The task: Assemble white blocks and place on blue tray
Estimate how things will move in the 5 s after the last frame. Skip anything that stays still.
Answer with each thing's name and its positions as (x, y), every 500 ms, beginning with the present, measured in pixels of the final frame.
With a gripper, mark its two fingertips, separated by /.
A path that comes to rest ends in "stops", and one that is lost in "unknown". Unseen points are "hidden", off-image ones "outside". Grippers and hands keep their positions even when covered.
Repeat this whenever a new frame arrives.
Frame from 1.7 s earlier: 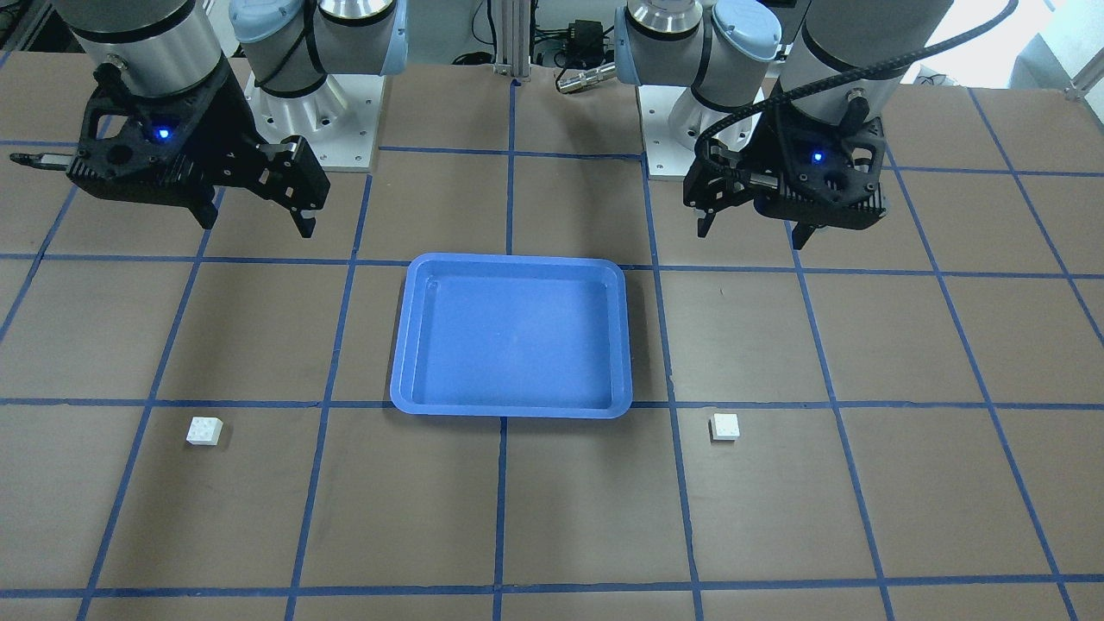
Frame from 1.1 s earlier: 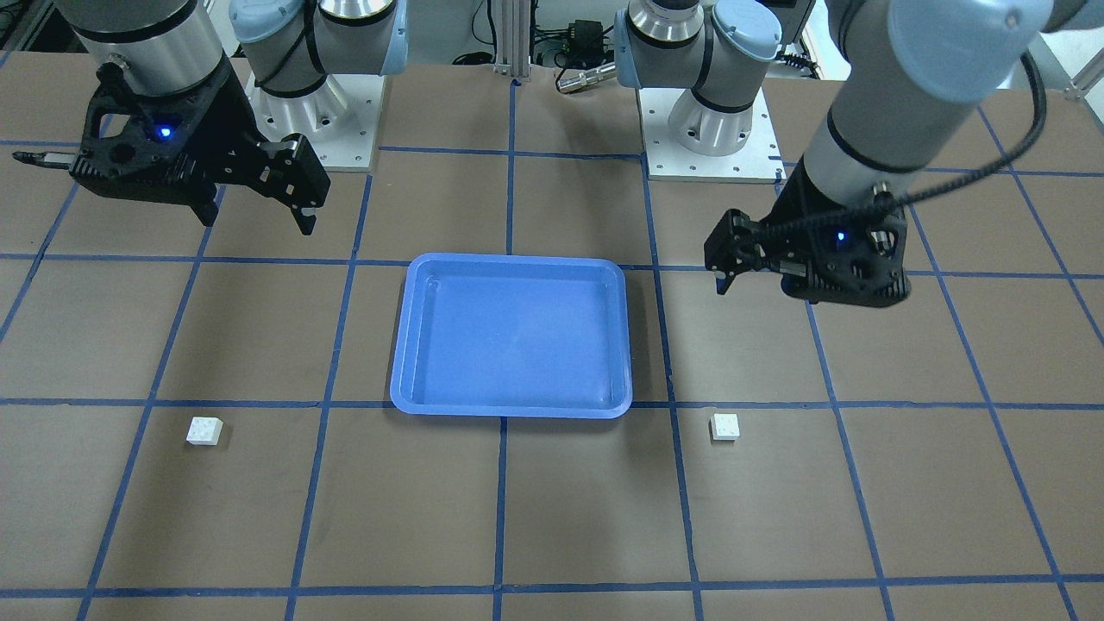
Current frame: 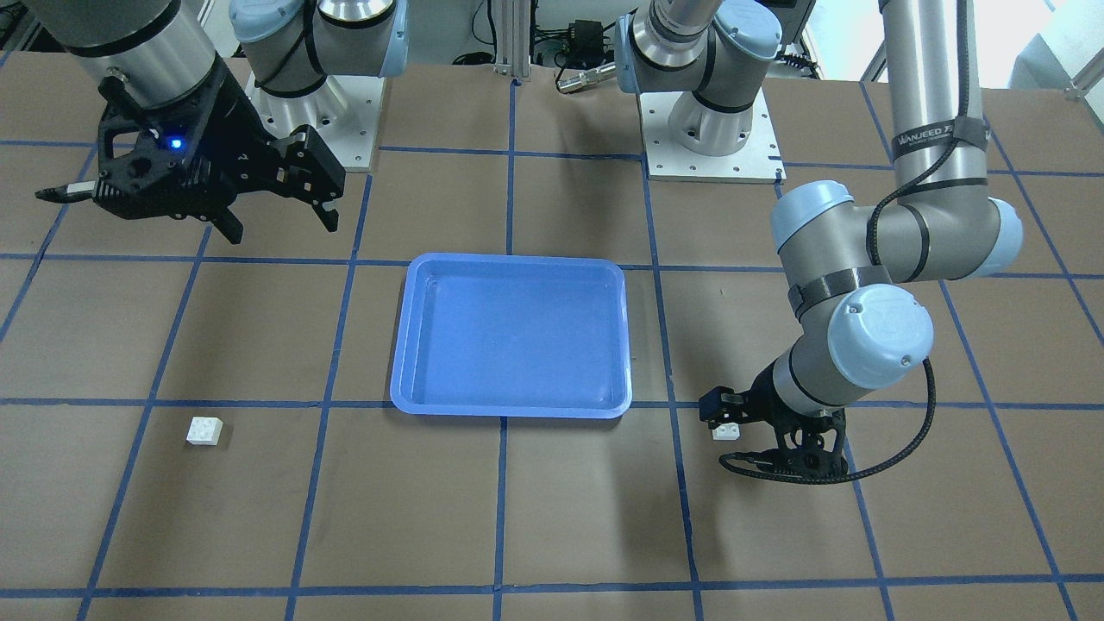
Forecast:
small white block: (205, 431) (205, 431) (205, 431) (205, 431) (205, 431) (205, 431) (205, 431) (206, 430) (206, 427) (207, 424) (263, 406)
robot's left gripper: (778, 427)/(713, 422) (759, 426)/(700, 422) (742, 422)/(704, 421) (738, 426)/(714, 424) (685, 402)/(660, 399) (581, 353)/(557, 353) (534, 331)/(511, 333) (511, 334)/(489, 336) (517, 331)/(494, 333) (528, 332)/(478, 337) (594, 352)/(530, 354)
robot's right gripper: (331, 225)/(244, 235) (260, 256)/(182, 290) (202, 308)/(139, 361) (156, 339)/(110, 402) (179, 361)/(141, 423) (207, 377)/(178, 437) (207, 390)/(179, 449) (214, 393)/(188, 449) (217, 398)/(195, 447) (214, 409)/(202, 437) (226, 402)/(216, 426)

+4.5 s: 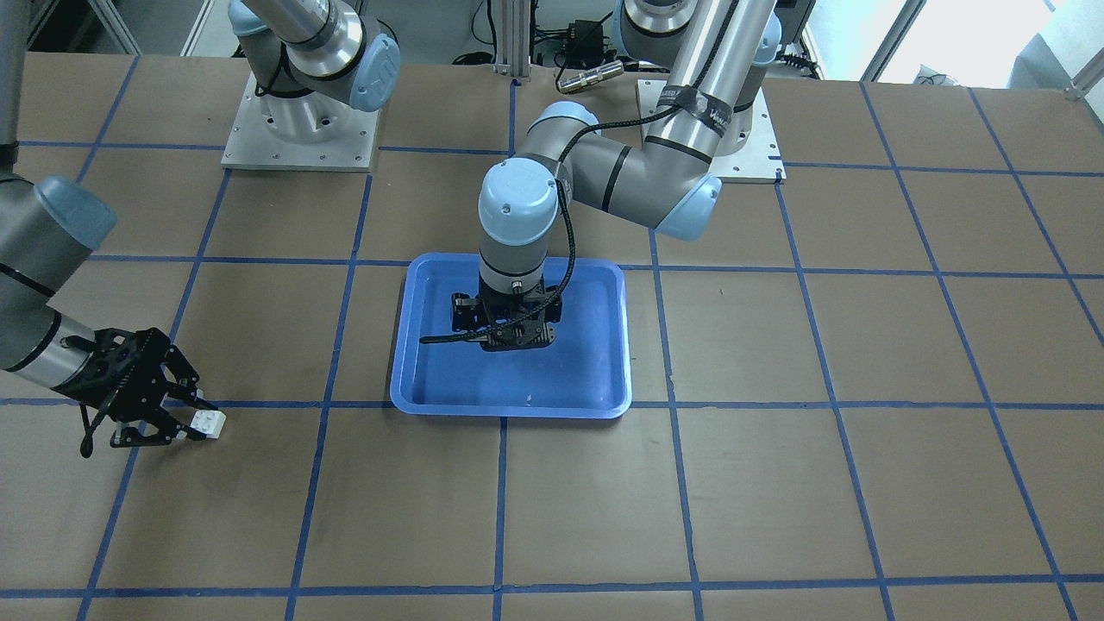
small white block: (207, 424) (267, 404) (328, 384) (416, 360) (457, 347) (470, 338) (478, 337) (484, 338) stops
robot's left gripper: (529, 333)/(478, 338) (602, 354)/(537, 355) (733, 356)/(661, 350) (784, 302)/(702, 292) (784, 277)/(700, 266) (791, 270)/(707, 261) (792, 265)/(707, 256) stops
robot's right gripper: (214, 410)/(202, 436) (229, 401)/(219, 424) (328, 375)/(324, 399) (425, 347)/(424, 370) (466, 335)/(466, 357) (471, 325)/(471, 347) (477, 328)/(477, 348) stops

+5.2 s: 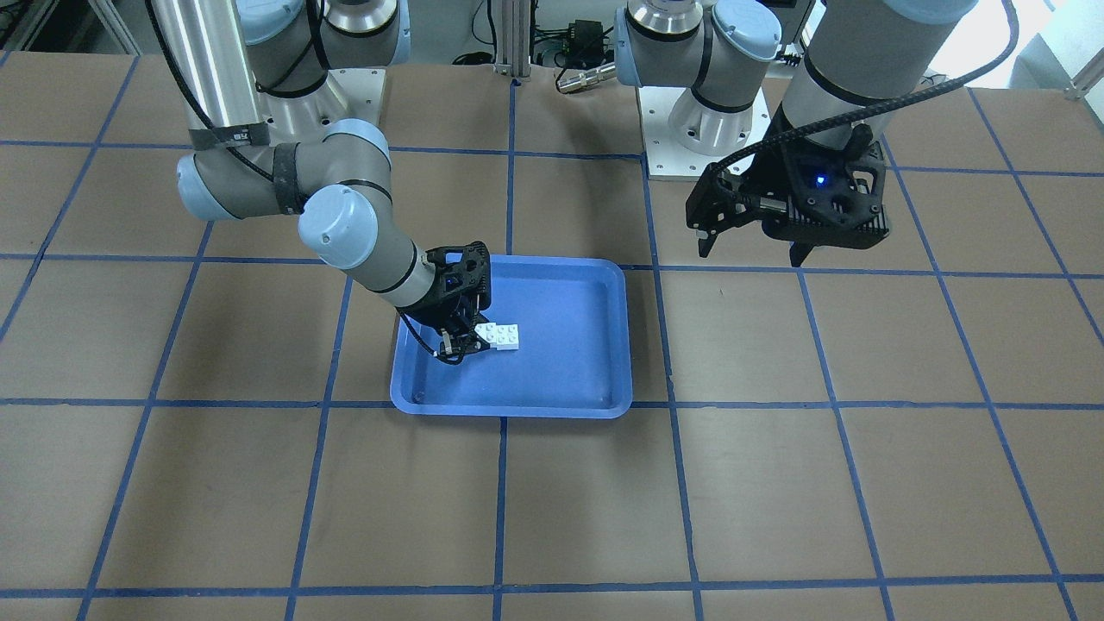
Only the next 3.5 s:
robot's right gripper: (485, 325)/(485, 345) (485, 324)/(486, 345) (485, 317)/(485, 350) (479, 324)/(473, 360) (476, 311)/(459, 358) (449, 291)/(416, 349) (391, 269)/(333, 327) (330, 226)/(241, 264)

